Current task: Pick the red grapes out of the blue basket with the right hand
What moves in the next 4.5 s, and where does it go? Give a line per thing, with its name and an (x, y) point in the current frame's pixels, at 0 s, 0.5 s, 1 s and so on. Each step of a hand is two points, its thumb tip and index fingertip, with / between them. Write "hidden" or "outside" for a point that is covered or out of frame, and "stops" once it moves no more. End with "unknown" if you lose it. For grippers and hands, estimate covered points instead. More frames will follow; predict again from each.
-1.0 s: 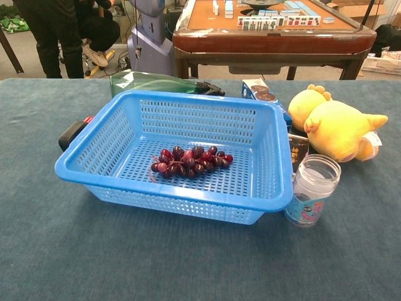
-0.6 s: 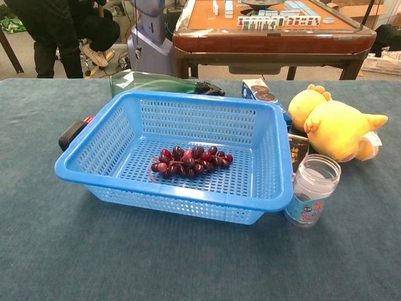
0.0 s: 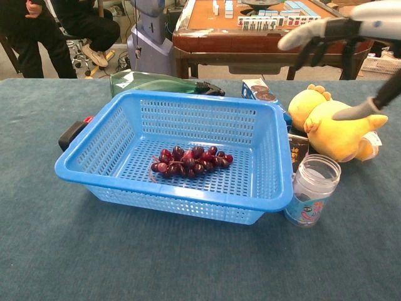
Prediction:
bunch of red grapes: (190, 162) (190, 162) (190, 162) (188, 162) (189, 140) (196, 86) (265, 49) (281, 63) (242, 105) (233, 127)
right robot hand: (334, 117)/(280, 47) (218, 145)/(177, 102) (208, 174)/(176, 141) (197, 176)/(173, 147) (192, 150)/(177, 127) (197, 99)/(188, 72) (261, 61)/(259, 33) (286, 71)/(268, 44) (320, 73)/(299, 18) outside

